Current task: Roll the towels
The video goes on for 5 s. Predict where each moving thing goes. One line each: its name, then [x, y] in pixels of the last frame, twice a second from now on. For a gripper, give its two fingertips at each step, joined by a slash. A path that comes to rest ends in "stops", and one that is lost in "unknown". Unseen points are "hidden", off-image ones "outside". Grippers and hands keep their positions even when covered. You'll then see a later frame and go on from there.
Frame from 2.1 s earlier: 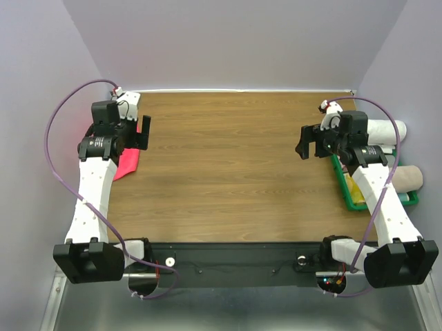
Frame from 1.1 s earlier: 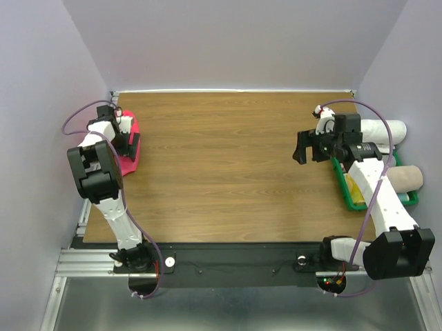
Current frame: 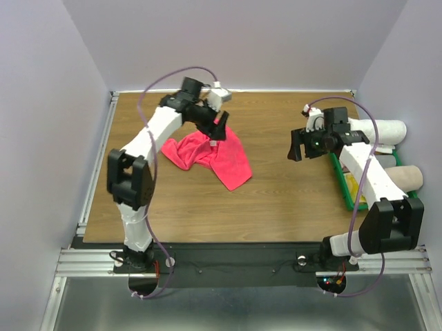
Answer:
bright pink towel: [212, 154] [211, 153] [211, 152] [211, 152] [211, 150] [202, 153] [211, 161] [209, 159] [201, 150] [208, 148] [213, 150]
robot's left gripper: [214, 130]/[225, 138] [153, 135]/[165, 136] [153, 139]/[165, 140] [159, 143]/[170, 145] [165, 149]/[165, 149] [139, 142]/[154, 145] [169, 144]/[180, 151] [177, 152]/[177, 152] [154, 99]/[154, 99] [155, 104]/[164, 107] [148, 115]/[156, 118]
robot's right gripper: [287, 156]/[303, 152] [235, 176]/[243, 169] [226, 187]/[232, 179] [232, 183]/[232, 183] [256, 157]/[256, 157] [269, 170]/[269, 170] [271, 180]/[271, 180] [272, 181]/[272, 181] [281, 184]/[281, 184] [281, 182]/[281, 182] [268, 168]/[278, 161]

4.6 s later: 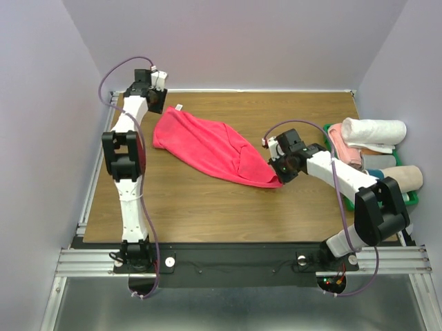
bright pink towel: [209, 148] [213, 151] [217, 152] [217, 152] [216, 154] [216, 156] stops
robot's left gripper: [152, 108]/[161, 110] [155, 128]/[161, 130] [163, 145]/[169, 147] [163, 145]/[169, 147] [163, 146]/[169, 148] [156, 168]/[160, 170] [140, 133]/[154, 142] [145, 113]/[158, 119] [152, 125]/[163, 127] [155, 128]/[164, 129] [158, 126]/[162, 126]
robot's right gripper: [280, 181]/[280, 181] [263, 161]/[270, 156] [233, 166]/[237, 162] [230, 165]/[238, 160] [236, 158]/[236, 158] [263, 147]/[263, 147] [279, 163]/[279, 163] [278, 156]/[278, 156] [277, 154]/[277, 154] stops

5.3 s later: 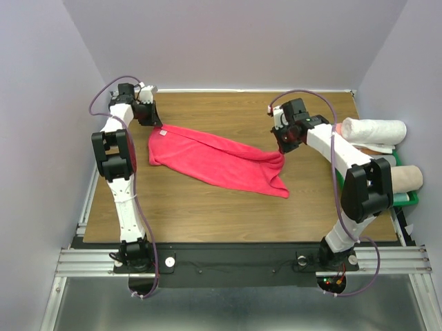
bright pink towel: [215, 159] [221, 142] [221, 158] [220, 174] [218, 177] [215, 173] [216, 173] [216, 173] [221, 173] stops
robot's left gripper: [162, 125]/[162, 125] [145, 94]/[145, 94] [137, 116]/[137, 116] [138, 137]/[138, 137] [152, 135]/[156, 133] [136, 126]/[151, 121] [150, 140]/[159, 143] [155, 146]/[162, 147] [151, 139]/[161, 141] [154, 133]/[161, 133] [159, 139]/[161, 139]
robot's right gripper: [282, 150]/[282, 150] [296, 119]/[296, 119] [321, 116]/[321, 116] [315, 132]/[315, 132] [285, 136]/[286, 135] [284, 127]/[295, 124] [280, 175]/[285, 173] [289, 180]/[292, 179] [288, 163]/[294, 160] [281, 148]/[282, 147] [286, 148]/[286, 148]

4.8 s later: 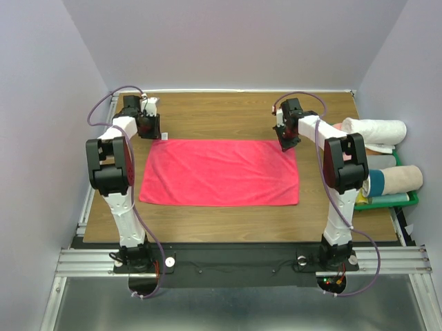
robot's left gripper: [157, 137]/[161, 137] [153, 135]/[154, 135] [147, 131]/[152, 131] [140, 151]/[145, 153] [146, 186]/[148, 187] [146, 190]/[147, 191] [138, 190]/[139, 191] [138, 194]/[139, 195] [130, 175]/[145, 184] [117, 107]/[138, 117] [132, 118]/[139, 121]
robot's right gripper: [286, 149]/[286, 149] [284, 143]/[284, 143] [276, 140]/[280, 138] [289, 167]/[292, 165] [287, 185]/[290, 183] [290, 188]/[292, 187] [295, 189]/[297, 188] [293, 204]/[294, 202] [286, 197]/[297, 183] [280, 134]/[299, 124] [290, 139]/[299, 136]

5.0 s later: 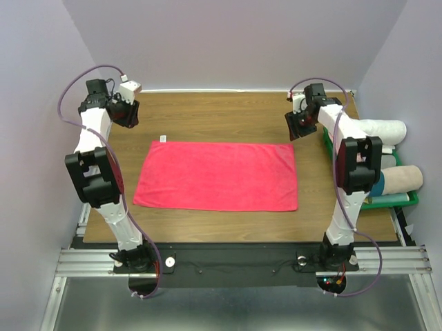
bright pink towel: [218, 177] [218, 177] [218, 177] [218, 177] [218, 177] [218, 177] [218, 177] [218, 177] [216, 167] [215, 164] [215, 169]
robot's left gripper: [132, 118]/[139, 121] [140, 127]/[146, 130] [148, 138]/[154, 141] [151, 137]/[159, 141] [156, 139]/[157, 140] [154, 139]/[161, 142] [152, 139]/[159, 142] [156, 142]/[156, 142] [154, 129]/[154, 129] [145, 129]/[145, 129] [139, 149]/[139, 149]
robot's right gripper: [290, 139]/[299, 136] [287, 148]/[293, 146] [289, 146]/[289, 146] [289, 146]/[289, 146] [289, 146]/[289, 146] [289, 146]/[289, 146] [289, 146]/[289, 146] [289, 146]/[289, 146] [287, 134]/[287, 134] [289, 135]/[289, 135] [291, 154]/[291, 154]

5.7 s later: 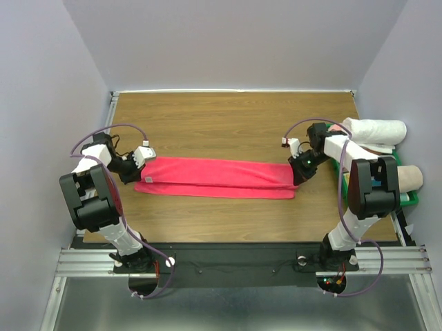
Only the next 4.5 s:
robot's left gripper: [140, 179]/[140, 179] [138, 172]/[138, 172] [135, 172]/[135, 172] [135, 182]/[135, 182] [131, 167]/[131, 167] [132, 181]/[132, 181] [128, 180]/[133, 191] [129, 167]/[134, 174] [134, 175]/[140, 180] [134, 168]/[141, 171]
robot's right gripper: [294, 184]/[294, 184] [294, 179]/[294, 179] [295, 180]/[295, 180] [293, 192]/[293, 192] [293, 174]/[293, 174] [295, 187]/[295, 187] [288, 193]/[294, 187] [288, 189]/[292, 186] [287, 197]/[291, 194] [291, 176]/[297, 171]

